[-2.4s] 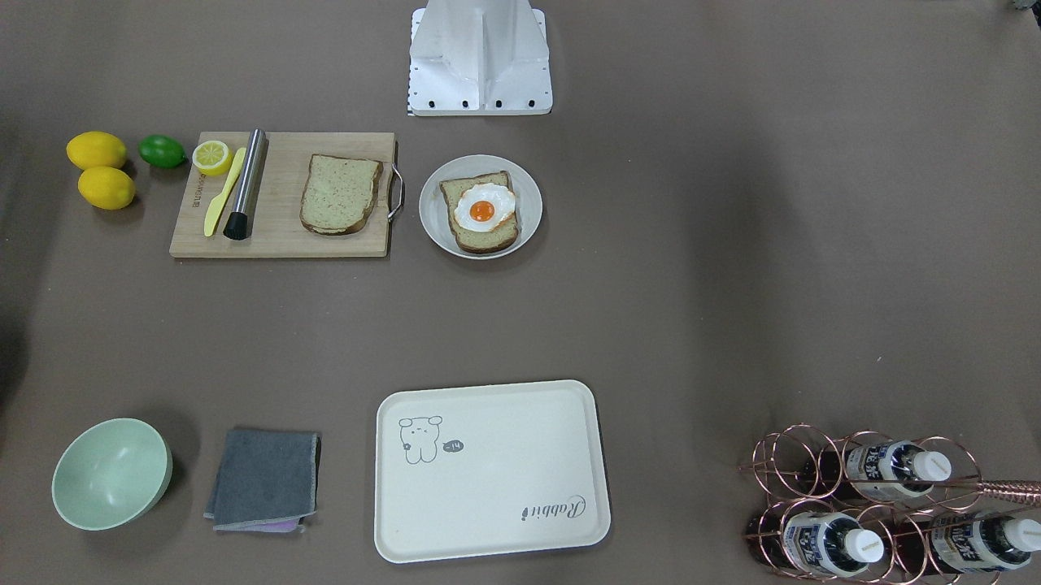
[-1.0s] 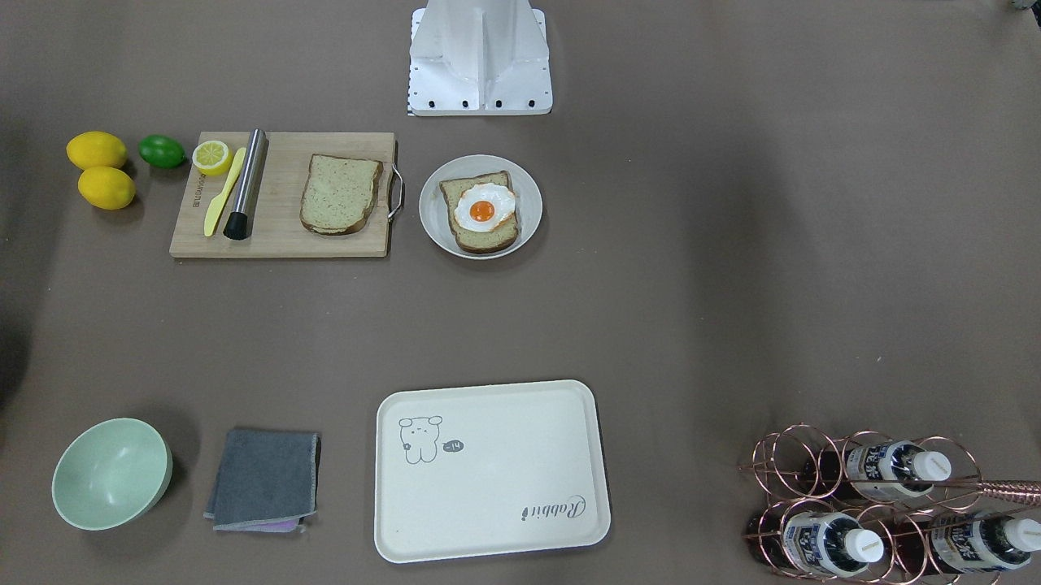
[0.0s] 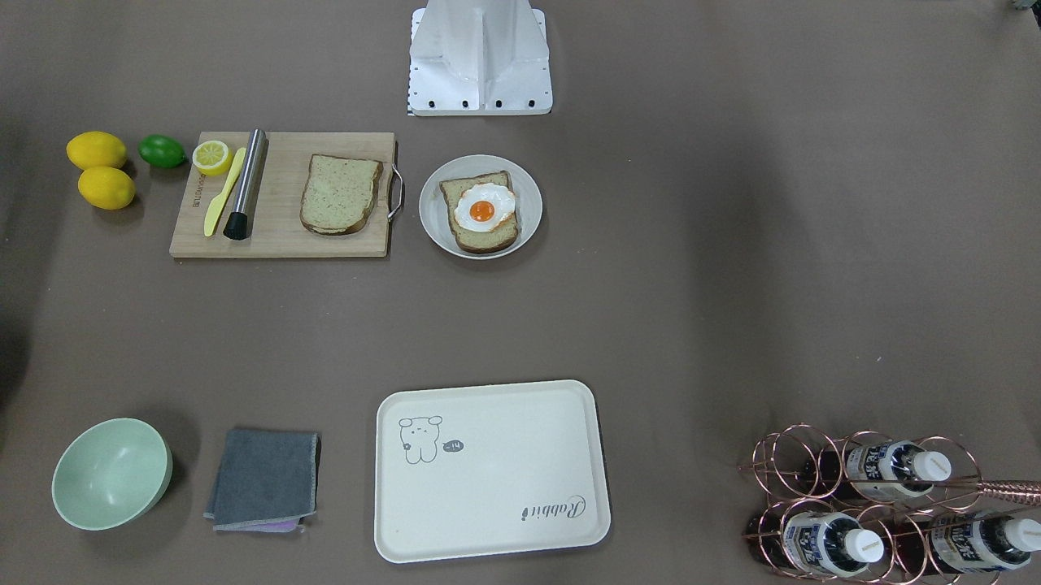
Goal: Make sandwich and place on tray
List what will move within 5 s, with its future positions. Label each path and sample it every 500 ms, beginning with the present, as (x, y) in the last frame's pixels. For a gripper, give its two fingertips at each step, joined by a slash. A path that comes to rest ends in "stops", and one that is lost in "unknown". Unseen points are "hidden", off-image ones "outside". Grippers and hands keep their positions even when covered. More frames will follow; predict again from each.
robot's left gripper: outside outside outside outside outside outside outside (1000, 219)/(934, 212) (887, 214)/(824, 205) (827, 221)/(765, 216) (790, 224)/(729, 221)
robot's right gripper: outside outside outside outside outside outside outside outside (98, 245)/(32, 272) (200, 220)/(140, 237) (294, 195)/(238, 207)

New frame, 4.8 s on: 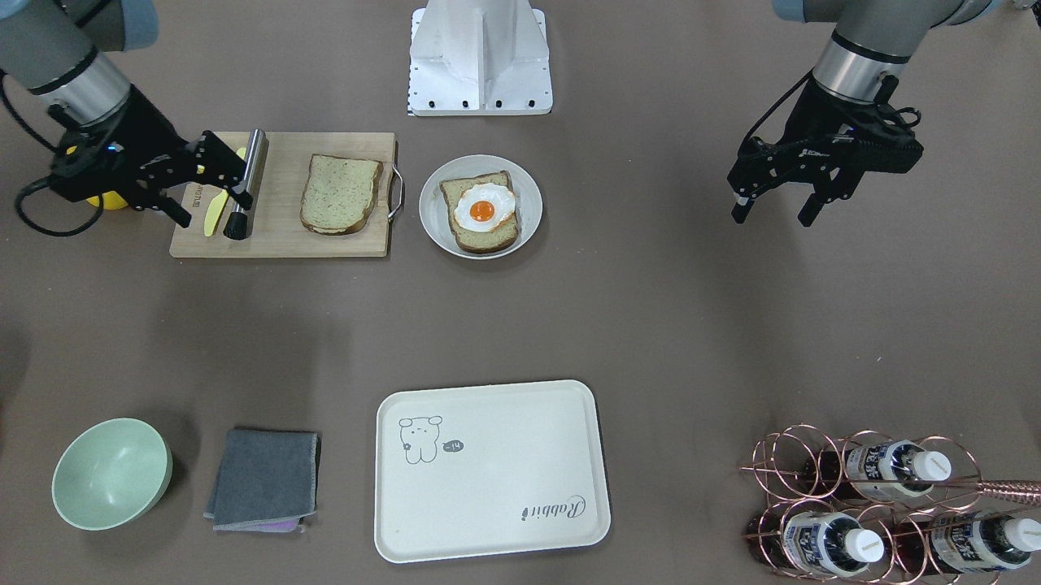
plain bread slice: (340, 193) (340, 193) (340, 194) (340, 195) (340, 195) (340, 195) (340, 195) (341, 195) (344, 193) (347, 191) (366, 187)
robot's left gripper: (799, 223)/(738, 220) (787, 224)/(727, 221) (787, 224)/(727, 222) (787, 224)/(727, 220) (788, 223)/(727, 220) (787, 223)/(726, 220) (786, 224)/(725, 221) (781, 228)/(721, 224) stops
robot's right gripper: (254, 207)/(196, 222) (315, 180)/(260, 190) (334, 172)/(282, 182) (335, 180)/(283, 188) (328, 186)/(298, 191) (314, 190)/(312, 190) (321, 181)/(315, 182) (329, 185)/(288, 192) (327, 203)/(291, 209) (319, 203)/(307, 205) (324, 189)/(315, 190)

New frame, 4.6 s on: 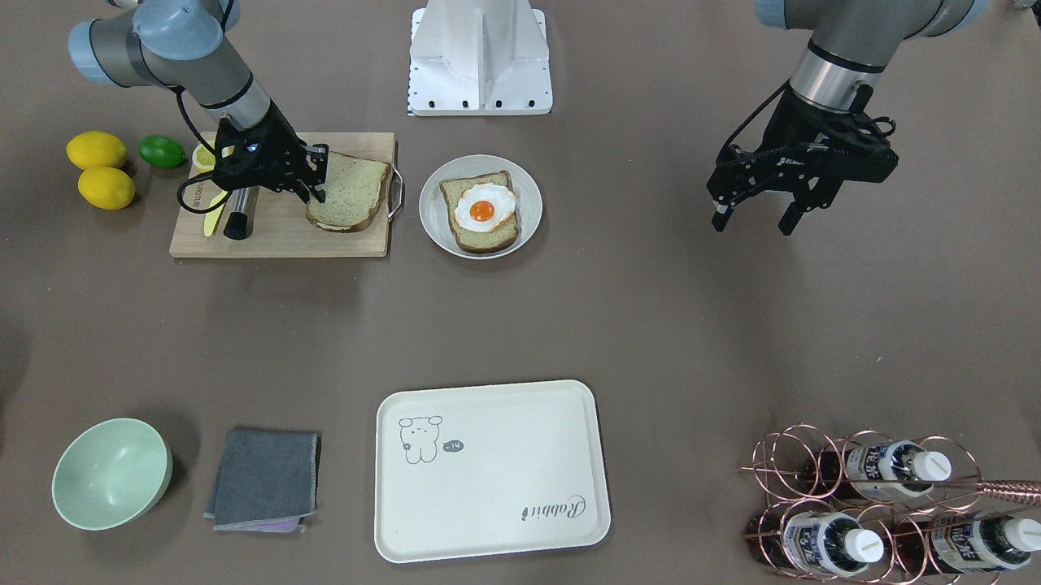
plain bread slice: (348, 190) (371, 186) (393, 182) (416, 179) (448, 188) (480, 198) stops
robot's left gripper: (780, 232)/(719, 227) (781, 234)/(720, 230) (780, 236)/(719, 233) (779, 244)/(718, 241) (782, 248)/(721, 246) (784, 251)/(724, 249) (784, 251)/(723, 250) (768, 250)/(708, 248) (657, 224)/(601, 221) (584, 206)/(532, 200) (569, 222)/(529, 216)
robot's right gripper: (320, 200)/(309, 202) (323, 188)/(315, 190) (326, 180)/(321, 182) (386, 192)/(382, 193) (436, 199)/(432, 200) (453, 207)/(449, 209) (457, 212)/(439, 217) (467, 201)/(419, 216) (406, 221)/(349, 226) (248, 270)/(181, 273) (136, 267)/(63, 272)

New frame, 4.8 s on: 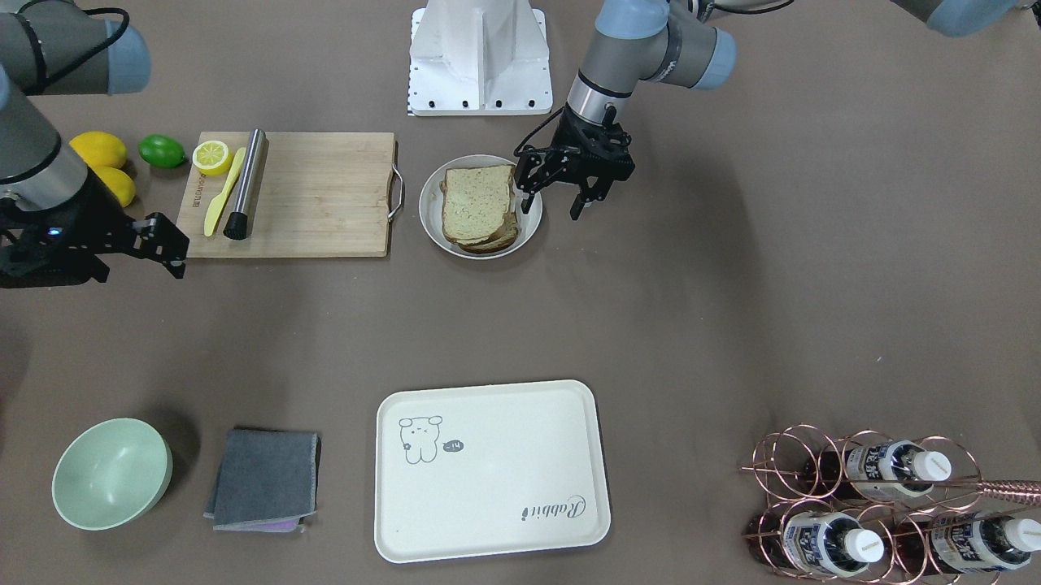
plain bread slice: (477, 205) (477, 205) (477, 205) (474, 205) (471, 206) (468, 206) (467, 210) (468, 277) (468, 344) (470, 384) (472, 423)
round white plate: (480, 206) (480, 206) (480, 206) (478, 207) (476, 208) (474, 208) (470, 210) (468, 277) (467, 344) (470, 384) (473, 423)
bread slice with fried egg: (480, 211) (480, 211) (480, 211) (478, 212) (476, 214) (474, 214) (472, 216) (470, 281) (468, 346) (471, 385) (474, 423)
robot's left gripper: (573, 216)/(526, 209) (562, 225)/(534, 221) (556, 220)/(532, 216) (549, 214)/(529, 211) (537, 212)/(536, 211) (535, 208)/(534, 208) (535, 210)/(533, 209) (525, 238)/(524, 238) (528, 311)/(527, 312) (534, 374)/(533, 374) (529, 402)/(527, 403)
robot's right gripper: (182, 273)/(111, 276) (117, 258)/(45, 265) (86, 251)/(13, 259) (74, 251)/(0, 259) (64, 253)/outside (51, 255)/outside (37, 256)/outside (27, 258)/outside (16, 257)/outside (7, 258)/outside (4, 258)/outside

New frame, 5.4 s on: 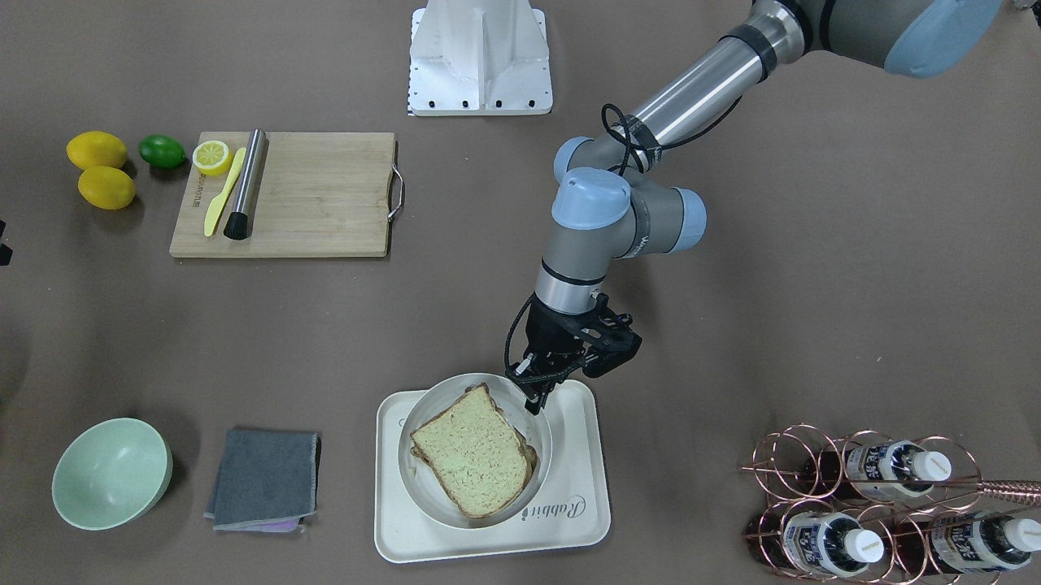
robot's left gripper: (535, 407)/(534, 408) (541, 408)/(540, 409) (541, 408)/(539, 409) (572, 394)/(533, 407) (608, 360)/(561, 375) (749, 307)/(689, 319) (963, 288)/(892, 295) outside/(1036, 268) outside outside outside
robot's right gripper: (4, 258)/outside (3, 255)/outside (2, 252)/outside (2, 251)/outside outside outside outside outside outside stops

